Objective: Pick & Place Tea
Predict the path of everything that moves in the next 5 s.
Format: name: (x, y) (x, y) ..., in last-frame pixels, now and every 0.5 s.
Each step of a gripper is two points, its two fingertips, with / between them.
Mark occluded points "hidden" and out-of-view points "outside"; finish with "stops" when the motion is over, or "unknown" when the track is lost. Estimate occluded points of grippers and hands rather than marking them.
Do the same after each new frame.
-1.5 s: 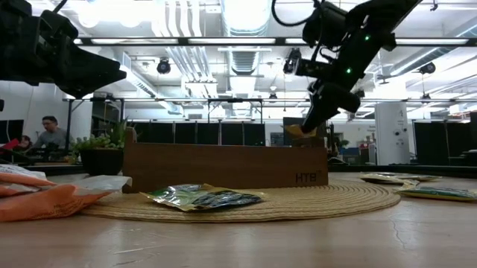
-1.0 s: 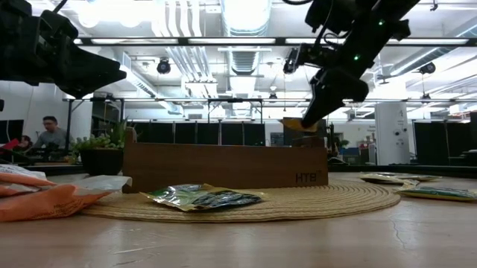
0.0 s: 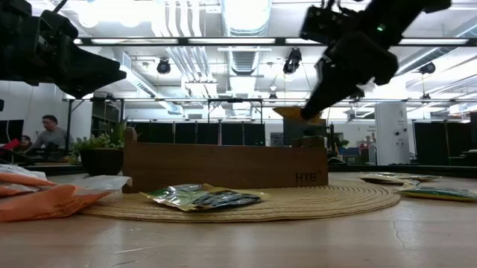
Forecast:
yellow-orange tea packet: (297, 115) (287, 130) (276, 145) (275, 149) (276, 150) (276, 150) (276, 150) (277, 150) (279, 151) (282, 152) (284, 154)
green and yellow foil tea packet: (203, 197) (215, 196) (227, 195) (225, 195) (219, 195) (219, 195) (219, 195) (219, 195) (218, 195) (215, 194) (213, 193)
orange and white pouch: (55, 200) (63, 200) (71, 200) (70, 200) (66, 200) (66, 200) (66, 200) (66, 200) (65, 201) stops
robot's right gripper: (301, 117)/(301, 117) (292, 151)/(292, 151) (285, 154)/(285, 153) (285, 137)/(281, 129) (279, 114)/(275, 105) (273, 133)/(269, 133) (276, 138)/(272, 139) (279, 146)/(275, 146) (279, 144)/(276, 145) (279, 152)/(277, 152) (278, 144)/(277, 144)

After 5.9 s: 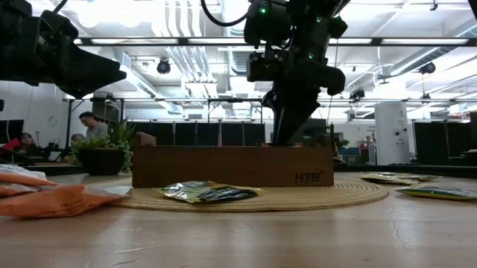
yellow-orange tea packet: (285, 156) (287, 151) (290, 142) (288, 141) (285, 143) (282, 150) stops
robot's right gripper: (280, 145)/(277, 145) (281, 137)/(281, 137) (289, 127)/(289, 127) (282, 129)/(282, 129) (281, 128)/(281, 128) (282, 129)/(279, 127) (271, 111)/(268, 109) (266, 107)/(264, 106) (269, 117)/(268, 116) (265, 117)/(264, 116) (276, 123)/(276, 124)

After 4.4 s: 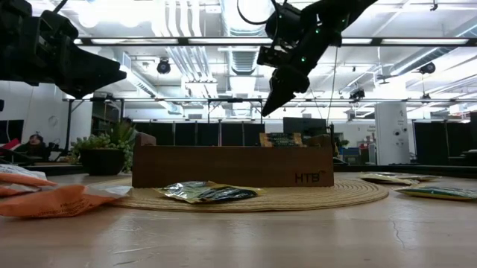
robot's right gripper: (263, 116)/(262, 115) (273, 121)/(273, 122) (281, 129)/(281, 130) (293, 146)/(295, 149) (291, 156)/(295, 160) (292, 157)/(295, 161) (290, 174)/(294, 179) (295, 176)/(296, 178) (298, 171)/(298, 171) (299, 167)/(299, 167) (298, 167)/(298, 167)

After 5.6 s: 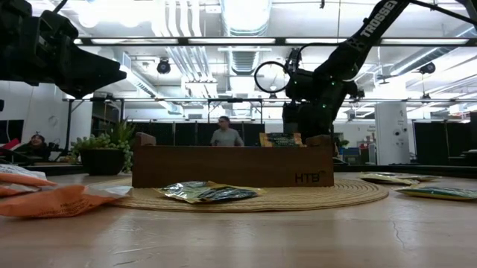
robot's right gripper: (295, 165)/(295, 166) (296, 171)/(299, 175) (293, 176)/(295, 179) (297, 173)/(297, 173) (303, 136)/(303, 136) (308, 131)/(308, 131) (329, 141)/(319, 142) (328, 159)/(314, 153) (330, 175)/(316, 166) (328, 178)/(315, 168) (323, 196)/(314, 189)

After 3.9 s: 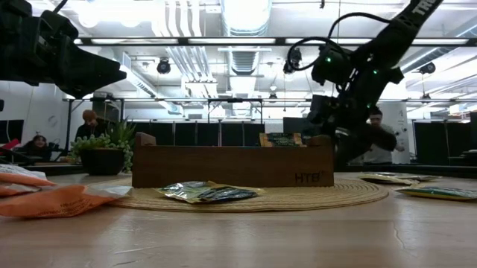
yellow-orange tea packet: hidden hidden hidden hidden hidden hidden hidden (300, 109) (295, 83) (289, 63) (294, 45)
robot's left gripper: (119, 87)/(113, 80) (119, 87)/(113, 80) (119, 87)/(113, 80) (119, 87)/(113, 80) (119, 87)/(113, 80) (119, 87)/(113, 80) (119, 87)/(113, 80) (119, 87)/(113, 80) (119, 87)/(113, 80) (119, 87)/(113, 80) (120, 78)/(114, 70)
robot's right gripper: (329, 173)/(315, 165) (327, 177)/(314, 167) (327, 189)/(316, 181) (316, 181)/(316, 181) (311, 144)/(311, 144) (316, 164)/(312, 160) (324, 195)/(321, 193) (316, 146)/(316, 146) (303, 84)/(302, 84) (298, 74)/(298, 74) (306, 56)/(306, 56)

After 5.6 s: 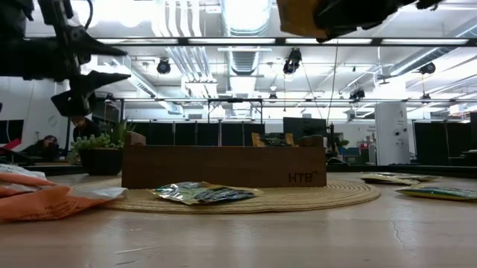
yellow-orange tea packet: (301, 13) (289, 37) (276, 48) (265, 46) (263, 46) (262, 49) (254, 44) hidden hidden hidden hidden
robot's left gripper: (125, 84)/(123, 66) (150, 54)/(144, 31) (213, 32)/(212, 9) (241, 32)/(244, 8) (258, 41)/(263, 20) (258, 38)/(258, 38) (250, 26)/(250, 26) (221, 0)/(221, 0) outside outside outside
robot's right gripper: (314, 26)/(314, 26) (308, 53)/(307, 53) (297, 58)/(297, 58) (287, 54)/(287, 54) (287, 53)/(286, 53) (287, 54)/(287, 54) (292, 39)/(285, 31) (311, 30)/(306, 26) outside outside outside

